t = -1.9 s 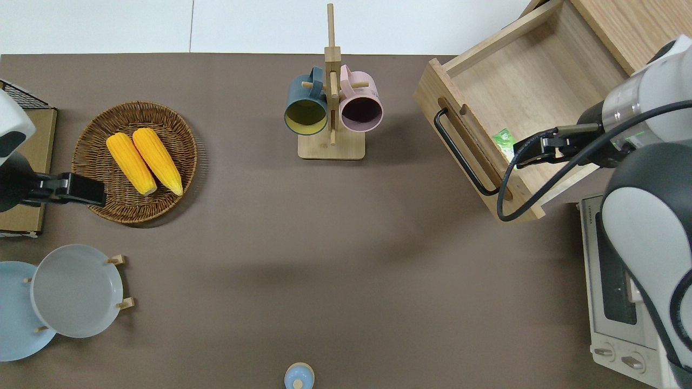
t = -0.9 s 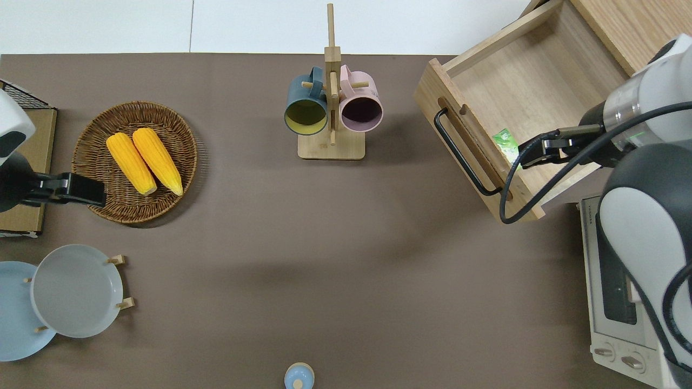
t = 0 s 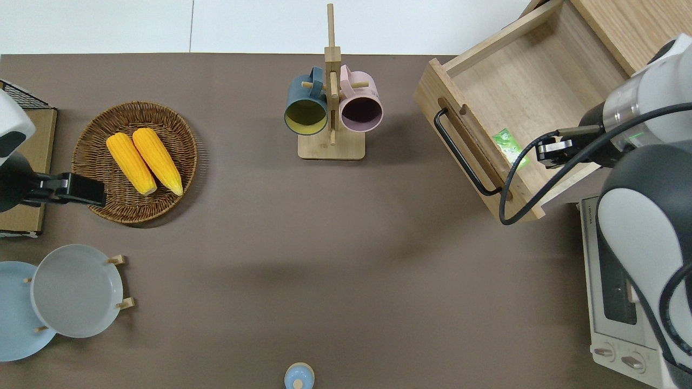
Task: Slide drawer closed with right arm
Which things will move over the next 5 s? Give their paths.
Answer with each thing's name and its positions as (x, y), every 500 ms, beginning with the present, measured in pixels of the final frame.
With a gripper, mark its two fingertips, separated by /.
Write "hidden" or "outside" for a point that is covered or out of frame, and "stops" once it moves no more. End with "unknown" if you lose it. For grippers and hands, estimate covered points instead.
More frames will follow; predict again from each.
wooden drawer with black handle: (528, 111) (528, 111) (528, 111) (528, 111) (528, 111) (528, 111) (528, 111) (528, 111) (528, 111) (533, 108) (548, 98)
right gripper: (537, 147)/(541, 162) (534, 156)/(537, 170) (531, 165)/(533, 178) (517, 172)/(520, 185) (483, 176)/(488, 188) (449, 180)/(455, 192) (449, 165)/(457, 177) (456, 158)/(464, 170) (467, 148)/(475, 160) (477, 141)/(485, 153) (494, 129)/(501, 141)

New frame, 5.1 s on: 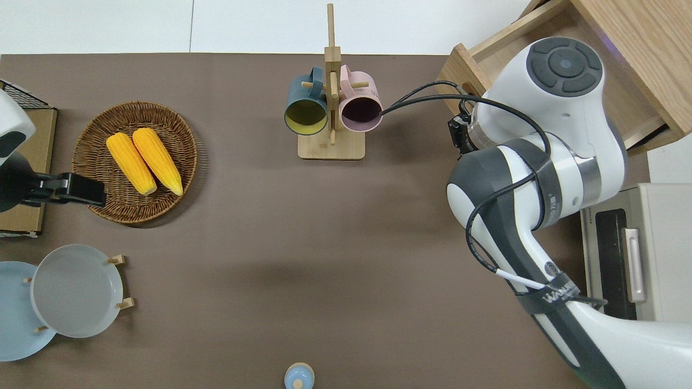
wooden drawer with black handle: (550, 96) (574, 82) (595, 69) (615, 57) (624, 52) (631, 47) (638, 43) stops
right gripper: (496, 128)/(504, 139) (522, 111)/(529, 123) (545, 98)/(552, 110) (567, 85)/(575, 97) (577, 81)/(585, 93) (587, 77)/(594, 89) (595, 73)/(602, 85) (594, 73)/(601, 85) (548, 89)/(556, 101) (502, 117)/(509, 129) (481, 155)/(485, 168)

